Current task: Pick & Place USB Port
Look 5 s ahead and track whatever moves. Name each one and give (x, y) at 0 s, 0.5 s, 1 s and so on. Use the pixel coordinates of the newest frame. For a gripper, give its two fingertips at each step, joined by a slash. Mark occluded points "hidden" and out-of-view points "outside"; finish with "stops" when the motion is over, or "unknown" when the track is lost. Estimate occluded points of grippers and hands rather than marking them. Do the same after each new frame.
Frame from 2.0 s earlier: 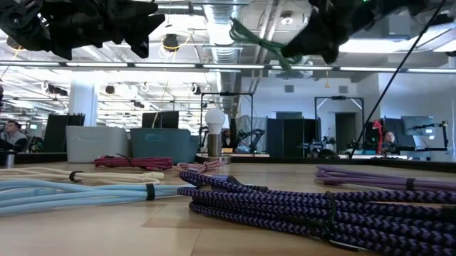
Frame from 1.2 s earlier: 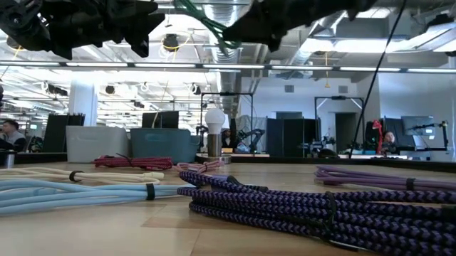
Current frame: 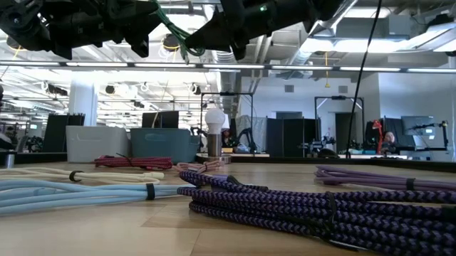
green cable bundle: (175, 30) (174, 29) (171, 32) (166, 40) (148, 61) (132, 94) (116, 118) (114, 127) (115, 127) (121, 122) (126, 123)
robot's left gripper: (163, 15)/(156, 6) (163, 15)/(156, 7) (162, 14)/(161, 13) (157, 29)/(157, 29) (145, 52)/(145, 51) (130, 86)/(131, 86) (116, 113)/(117, 113) (115, 126)/(116, 126) (118, 121)/(123, 120) (118, 119)/(128, 117) (136, 96)/(144, 90)
robot's right gripper: (187, 43)/(187, 44) (185, 41)/(185, 41) (184, 39)/(185, 41) (199, 35)/(200, 39) (237, 39)/(239, 42) (277, 55)/(279, 57) (284, 70)/(286, 72) stops

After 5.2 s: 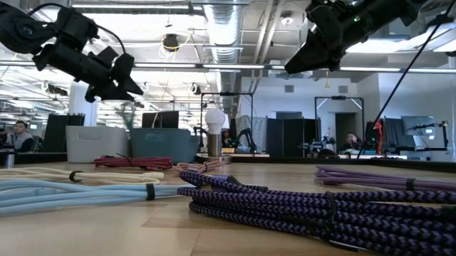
green cable bundle: (127, 125) (98, 135) stops
robot's left gripper: (136, 100)/(144, 95) (137, 108)/(144, 103) (140, 105)/(146, 100) (159, 66)/(157, 55) (159, 25)/(148, 10) (158, 21)/(146, 6) (158, 23)/(146, 7) (157, 34)/(145, 19) (152, 31)/(138, 14) stops
robot's right gripper: (285, 69)/(286, 72) (285, 70)/(286, 72) (284, 70)/(286, 72) (302, 88)/(302, 89) (312, 76)/(310, 78) (364, 64)/(364, 71) (410, 92)/(411, 101) (385, 93)/(387, 99) (386, 150)/(389, 151) (377, 166)/(381, 163) (388, 195)/(390, 191)

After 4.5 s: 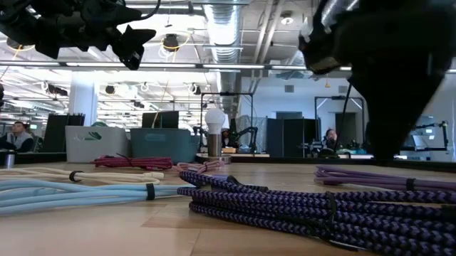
plain purple cable bundle: (392, 181) (391, 179) (385, 169) (355, 120) (326, 71) (289, 57) (249, 52) (210, 46) (175, 46) (159, 43) (157, 40)
robot's left gripper: (152, 31)/(138, 14) (152, 32)/(138, 15) (152, 33)/(137, 16) (152, 33)/(137, 16) (152, 33)/(138, 16) (156, 36)/(144, 22) (150, 30)/(140, 18) (148, 37)/(139, 24) (152, 46)/(144, 33) (152, 43)/(144, 29) (153, 40)/(145, 26)
robot's right gripper: (377, 166)/(381, 163) (388, 195)/(390, 191) (387, 197)/(387, 197) (325, 127)/(325, 127) (310, 64)/(310, 64) (296, 96)/(296, 96) (253, 64)/(253, 65) (206, 44)/(206, 44) (162, 43)/(162, 43) (154, 37)/(154, 37) (152, 37)/(152, 37)

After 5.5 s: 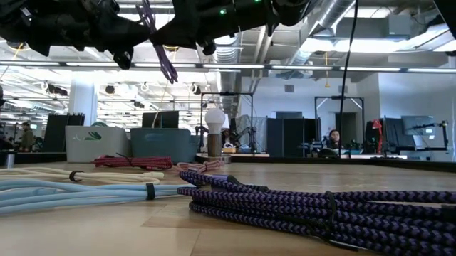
plain purple cable bundle: (157, 40) (157, 42) (155, 59) (143, 73) (125, 82) (115, 110) (108, 126) hidden hidden hidden hidden
robot's left gripper: (150, 34)/(148, 31) (149, 33)/(149, 33) (150, 38)/(149, 38) (140, 59)/(140, 59) (122, 75)/(122, 75) (110, 106)/(110, 106) (120, 114)/(122, 114) (120, 111)/(128, 111) (136, 94)/(143, 92) (138, 89)/(145, 87) (149, 84)/(153, 78)
robot's right gripper: (151, 36)/(152, 36) (150, 36)/(153, 38) (162, 37)/(169, 43) (190, 34)/(194, 40) (208, 54)/(210, 56) (207, 52)/(209, 55) (208, 53)/(210, 56) (210, 56)/(212, 59) (209, 57)/(211, 60) (193, 32)/(197, 36) (200, 43)/(203, 45)

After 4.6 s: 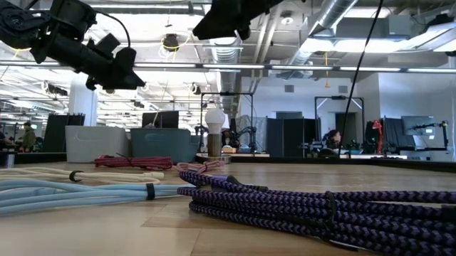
red cable bundle: (133, 163) (133, 163) (133, 163) (133, 163) (133, 163) (133, 163) (133, 163) (133, 163) (132, 163) (144, 147) (158, 126)
robot's left gripper: (138, 89)/(145, 86) (152, 80)/(154, 74) (149, 70)/(143, 58) (155, 86)/(149, 78) (157, 85)/(151, 76) (157, 109)/(151, 104) (149, 144)/(143, 143) (145, 169)/(139, 171) (146, 171)/(146, 171) (178, 107)/(178, 107) (185, 70)/(186, 70)
robot's right gripper: (194, 33)/(198, 37) (202, 38)/(204, 41) (233, 58)/(233, 60) (276, 88)/(275, 88) (302, 77)/(302, 79) (318, 68)/(318, 73) (317, 69)/(317, 74) (316, 65)/(316, 71) stops

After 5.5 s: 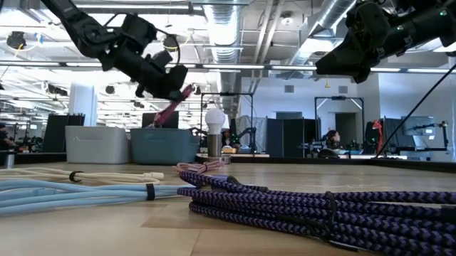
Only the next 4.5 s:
red cable bundle: (173, 106) (171, 122) (170, 130) hidden hidden hidden hidden hidden hidden hidden
robot's left gripper: (184, 100)/(185, 100) (184, 123)/(185, 123) (180, 126)/(182, 126) (178, 126)/(184, 126) (199, 71)/(202, 65) (200, 23)/(196, 10) (205, 85)/(208, 73) (237, 4)/outside (229, 36)/(234, 24) (226, 95)/(231, 89)
robot's right gripper: (315, 65)/(316, 70) (315, 65)/(316, 70) (315, 65)/(316, 70) (315, 65)/(316, 70) (315, 65)/(316, 70) (315, 65)/(316, 70) (315, 65)/(316, 70) (316, 68)/(317, 73) (319, 74)/(319, 78) (322, 80)/(322, 84)

